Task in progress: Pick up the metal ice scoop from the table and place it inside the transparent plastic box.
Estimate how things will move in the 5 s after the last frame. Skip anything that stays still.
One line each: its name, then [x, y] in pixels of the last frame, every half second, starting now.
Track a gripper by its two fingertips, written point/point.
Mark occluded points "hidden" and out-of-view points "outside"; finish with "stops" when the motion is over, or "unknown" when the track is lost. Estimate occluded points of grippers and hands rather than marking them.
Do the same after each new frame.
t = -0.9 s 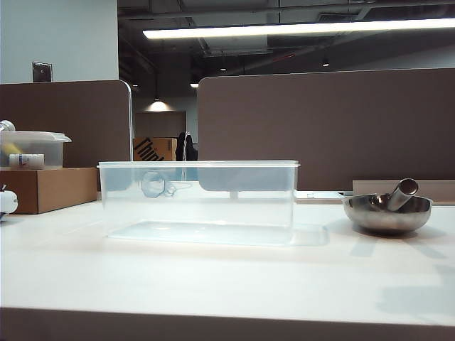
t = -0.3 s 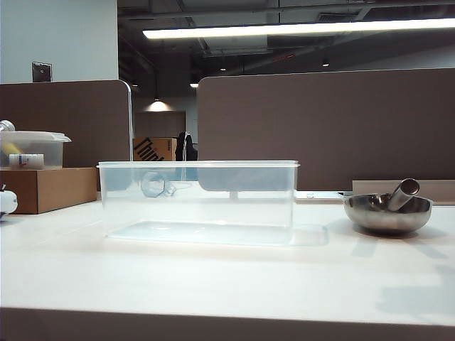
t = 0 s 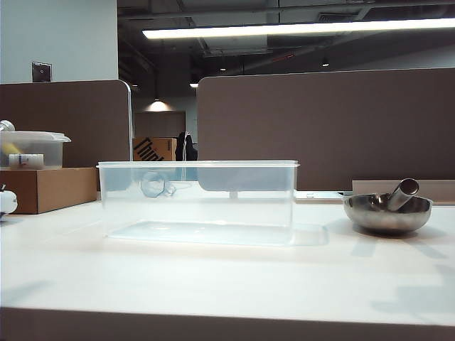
metal ice scoop: [389, 210] [389, 210] [389, 210] [389, 210] [389, 210] [380, 210] [376, 159] [303, 135] [220, 124] [198, 141] [195, 170]
robot's left gripper: outside [49, 141]/[49, 141] [49, 144]/[49, 144] [48, 144]/[49, 144] [48, 144]/[49, 144] [49, 144]/[49, 144] [48, 144]/[49, 144] [22, 147]/[23, 147] outside stops
robot's right gripper: outside outside outside [368, 127]/[422, 142] [363, 195]/[415, 201] [385, 221]/[399, 223] [406, 176]/[416, 175] [337, 88]/[343, 87] [249, 126]/[251, 124] [250, 171]/[252, 169] [243, 180]/[247, 175]

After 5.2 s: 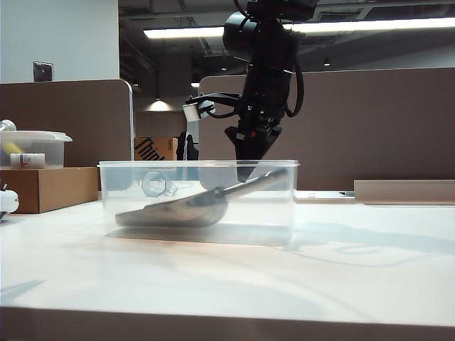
robot's right gripper: [241, 180]/[247, 173] [237, 125]/[238, 124] outside outside outside outside outside outside outside outside outside

